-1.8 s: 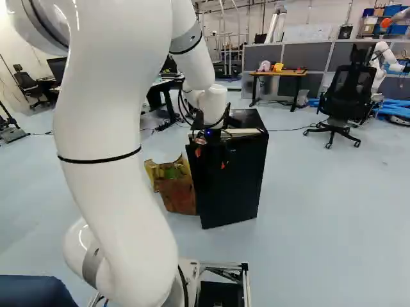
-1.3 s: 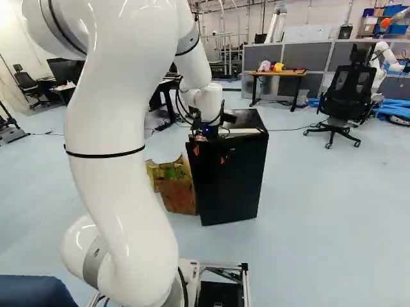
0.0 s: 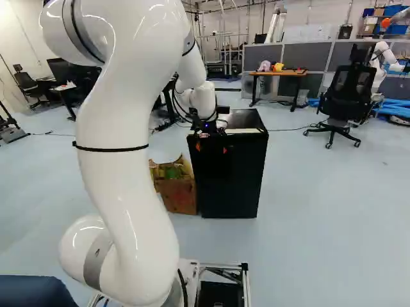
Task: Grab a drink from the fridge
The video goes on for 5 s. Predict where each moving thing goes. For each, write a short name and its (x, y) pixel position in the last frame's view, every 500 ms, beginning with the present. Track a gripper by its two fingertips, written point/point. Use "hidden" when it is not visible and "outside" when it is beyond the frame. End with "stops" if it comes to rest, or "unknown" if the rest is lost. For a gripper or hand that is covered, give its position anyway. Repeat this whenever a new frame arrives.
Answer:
robot gripper: (198, 149)/(225, 152) (200, 148)/(227, 149) (202, 146)/(229, 146) (203, 146)/(229, 145) (201, 149)/(228, 148) (199, 149)/(226, 148) (196, 146)/(222, 145) (194, 144)/(219, 142) (197, 131)/(220, 131) (200, 122)/(222, 123) (202, 119)/(223, 119)

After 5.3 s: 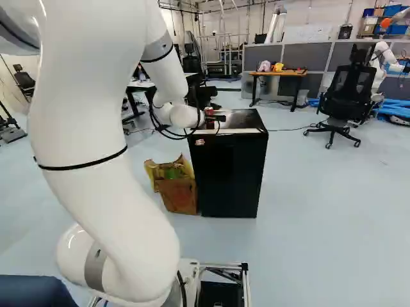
robot gripper: (202, 118)/(224, 118) (203, 116)/(224, 117) (204, 116)/(224, 116) (204, 115)/(224, 115) (204, 114)/(224, 115) (204, 114)/(223, 114) (204, 114)/(220, 115) (204, 114)/(216, 115) (205, 112)/(216, 113) (205, 110)/(216, 111) (205, 107)/(216, 108)

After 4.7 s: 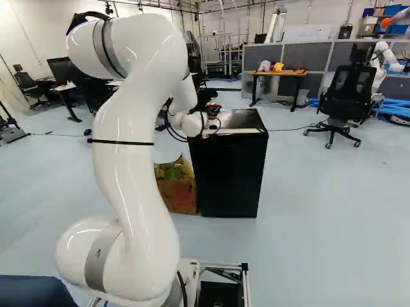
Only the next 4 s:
red soda can: (210, 110) (209, 106) (209, 106) (208, 107) (203, 113) (197, 124) (192, 135) (189, 144) (186, 150)
robot gripper: (205, 109)/(217, 110) (204, 106)/(216, 106) (204, 105)/(215, 106) (202, 107)/(214, 107) (197, 112)/(210, 113) (191, 123)/(205, 124) (185, 134)/(200, 134) (181, 143)/(197, 143) (178, 148)/(195, 149)

